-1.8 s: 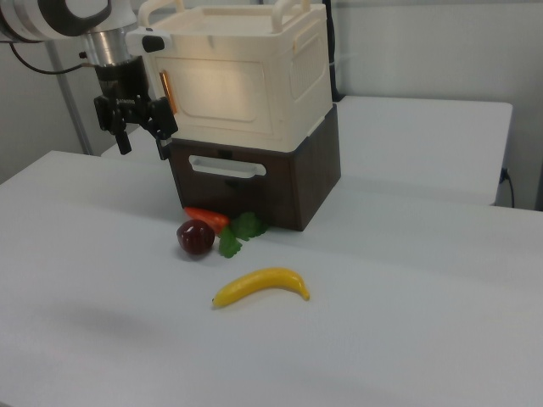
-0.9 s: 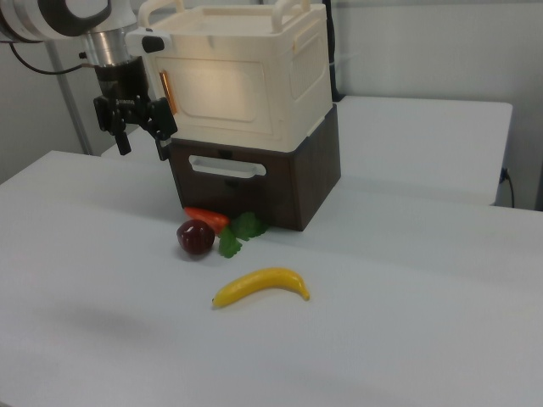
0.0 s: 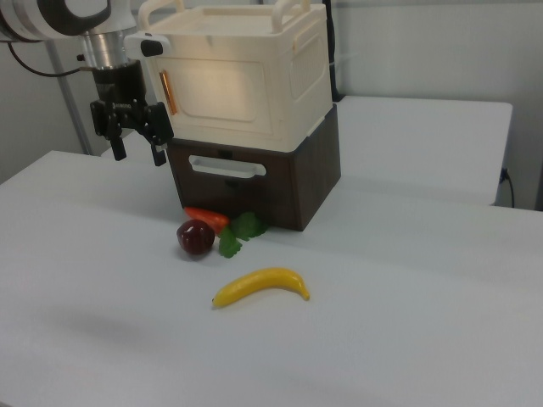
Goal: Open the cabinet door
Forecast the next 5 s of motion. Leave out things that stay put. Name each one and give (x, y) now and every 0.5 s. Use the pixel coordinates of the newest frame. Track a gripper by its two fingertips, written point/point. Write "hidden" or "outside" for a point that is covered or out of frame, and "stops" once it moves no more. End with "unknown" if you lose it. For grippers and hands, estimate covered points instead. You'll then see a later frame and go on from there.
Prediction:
gripper: (161, 164)/(124, 160) (162, 164)/(125, 159) (165, 136)/(128, 132) (178, 87)/(141, 85) (181, 78)/(144, 77) (178, 88)/(143, 85) (181, 90)/(154, 89) (176, 86)/(151, 84) (178, 87)/(156, 87) (176, 87)/(159, 86) (173, 87)/(164, 86)

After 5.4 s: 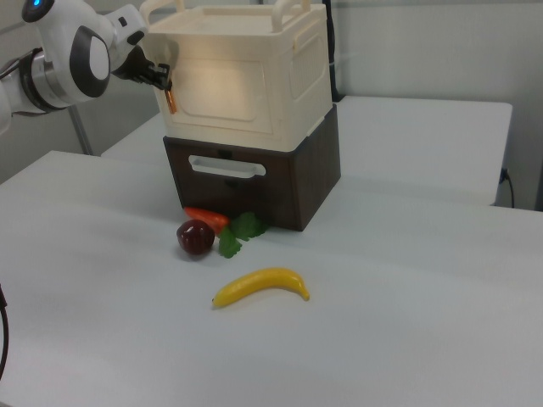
cream cabinet door with copper handle: (216, 94) (213, 96) (211, 99) (207, 102) (204, 104) (202, 106) (202, 107) (226, 119) (248, 130) (254, 130) (249, 130)
gripper: (169, 86)/(164, 86) (164, 90)/(159, 89) (159, 96)/(147, 95) (149, 105)/(118, 99) (133, 84)/(101, 77) (135, 57)/(101, 49) (153, 71)/(120, 62) (165, 96)/(132, 90) (184, 111)/(150, 107) (204, 122)/(169, 119) (212, 149)/(176, 146)

